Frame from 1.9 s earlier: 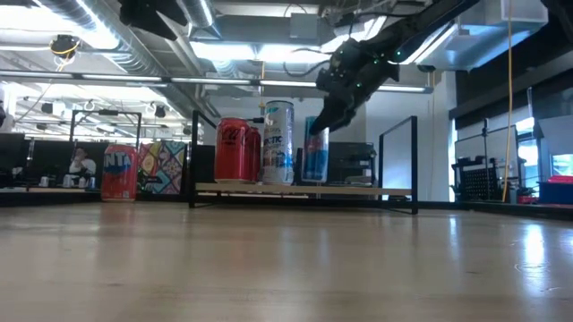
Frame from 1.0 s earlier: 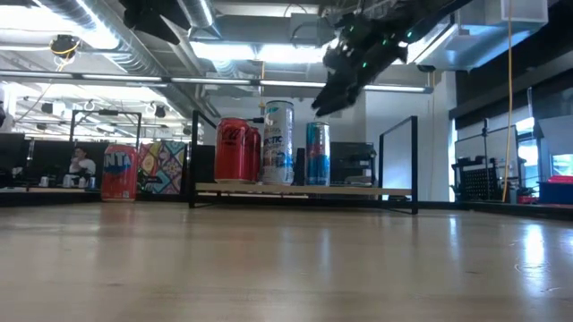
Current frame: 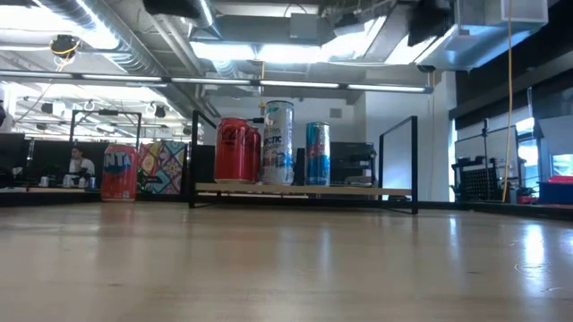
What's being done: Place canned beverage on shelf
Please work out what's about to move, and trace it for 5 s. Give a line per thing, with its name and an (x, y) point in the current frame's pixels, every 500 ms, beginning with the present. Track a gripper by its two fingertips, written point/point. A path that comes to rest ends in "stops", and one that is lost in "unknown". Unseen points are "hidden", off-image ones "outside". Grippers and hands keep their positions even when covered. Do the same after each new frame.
blue and silver Red Bull can: hidden hidden hidden hidden hidden hidden (465, 125) (434, 140) (403, 154) (378, 166) (378, 166)
robot's left gripper: (199, 18)/outside (227, 11)/outside (233, 18)/outside (234, 19)/outside (233, 18)/outside (225, 16)/outside (183, 13)/outside (184, 14)/outside (190, 12)/outside (187, 10)/outside (191, 12)/outside
robot's right gripper: outside/(409, 46) outside outside outside outside outside (444, 94)/(412, 96) (399, 130)/(375, 129) (402, 138)/(369, 138) (398, 82)/(377, 104) (357, 75)/(379, 95)

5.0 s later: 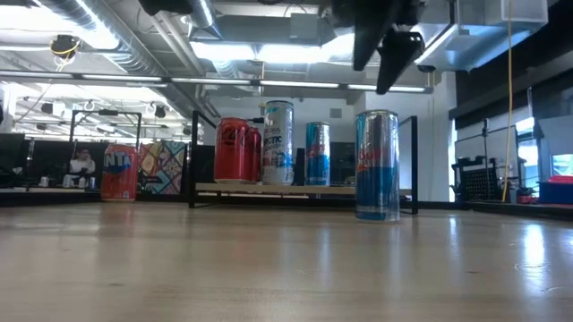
blue and silver Red Bull can: (378, 166) (378, 166) (367, 160) (337, 116) (329, 124) (326, 143) (323, 147) stops
robot's left gripper: (191, 12)/outside (191, 12)/outside (192, 12)/outside outside (187, 9)/outside (190, 19)/outside (191, 22)/outside (192, 22)/outside (192, 22)/outside (189, 38)/(197, 16) (152, 77)/(175, 72)
robot's right gripper: (357, 75)/(379, 95) (363, 124)/(390, 128) (371, 136)/(379, 138) (340, 79)/(346, 87) (332, 98)/(339, 101) (329, 122)/(335, 125) (330, 127)/(334, 128) (321, 128)/(328, 129) (321, 103)/(328, 106) (342, 74)/(346, 85) (370, 54)/(372, 67)

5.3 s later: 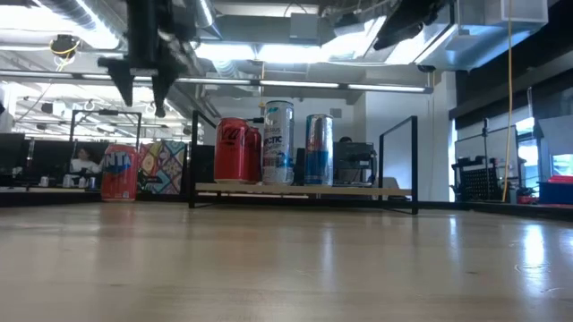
orange Fanta can: (119, 173) (119, 173) (120, 173) (124, 173) (133, 168) (141, 145) (153, 108) (184, 104) (198, 134) (185, 146) (186, 153)
robot's left gripper: (132, 104)/(159, 107) (120, 132)/(148, 140) (116, 137)/(141, 150) (113, 151)/(138, 162) (120, 155)/(142, 161) (116, 127)/(136, 130) (124, 93)/(145, 87) (152, 78)/(175, 61) (176, 124)/(202, 109) (138, 122)/(159, 111) (168, 123)/(197, 102)
robot's right gripper: (378, 39)/(375, 50) (388, 51)/(384, 63) (389, 56)/(386, 67) (391, 57)/(387, 68) (391, 57)/(387, 68) (390, 54)/(384, 65) (388, 50)/(386, 66) (378, 23)/(373, 47) (376, 36)/(366, 60) (368, 48)/(360, 72) (366, 46)/(358, 71)

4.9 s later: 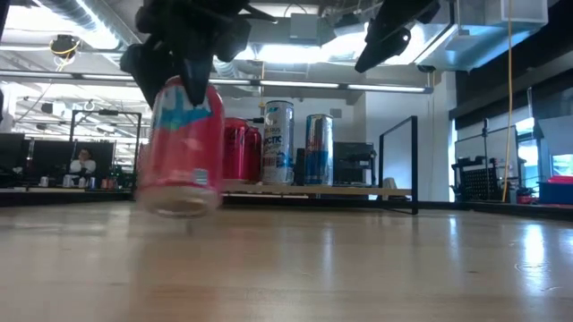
orange Fanta can: (183, 147) (198, 179) (209, 190) (226, 190) (250, 191) (249, 181) (255, 139) hidden hidden hidden hidden
robot's left gripper: (165, 123)/(193, 103) (164, 120)/(193, 98) (192, 129)/(235, 104) (186, 199)/(229, 177) (218, 214)/(254, 186) (215, 231)/(255, 210) (248, 124)/(271, 92) outside outside outside outside
robot's right gripper: (366, 46)/(358, 71) (367, 51)/(358, 75) (372, 75)/(362, 101) (372, 76)/(362, 102) (363, 67)/(354, 95) (362, 66)/(355, 96) (375, 7)/(363, 50) outside outside outside outside

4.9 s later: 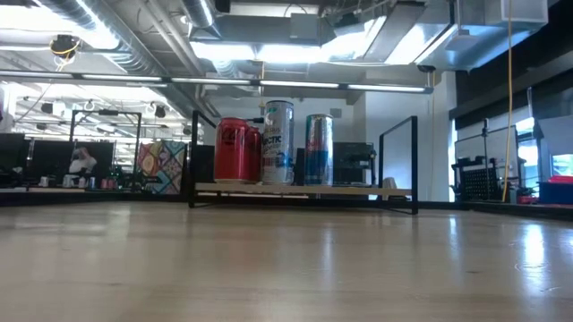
orange Fanta can: hidden (271, 0) (273, 0) (283, 0) (337, 32) (374, 86) (370, 119) (364, 136) (358, 153) (356, 157) (354, 157)
robot's left gripper: outside outside outside (287, 0)/outside (253, 11)/outside (246, 26)/outside (247, 30)/outside stops
robot's right gripper: outside outside outside outside outside/(339, 13) (369, 70)/(372, 82) (353, 122)/(353, 126) (349, 138)/(348, 142) (348, 141)/(345, 146) (347, 146)/(345, 148) (345, 146)/(344, 147)

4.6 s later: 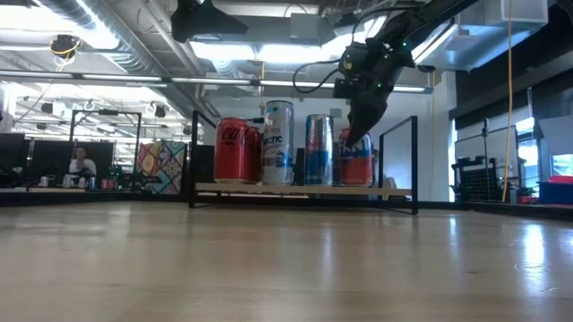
robot's left gripper: (248, 29)/outside (248, 31)/outside (248, 30)/outside outside outside outside outside outside outside outside outside
robot's right gripper: (347, 146)/(345, 148) (344, 145)/(343, 147) (343, 145)/(342, 146) (340, 102)/(338, 109) outside/(312, 21) outside outside/(279, 45) (344, 29)/(309, 93) (316, 33)/(295, 89) (297, 41)/(293, 89) (276, 24)/(281, 81)

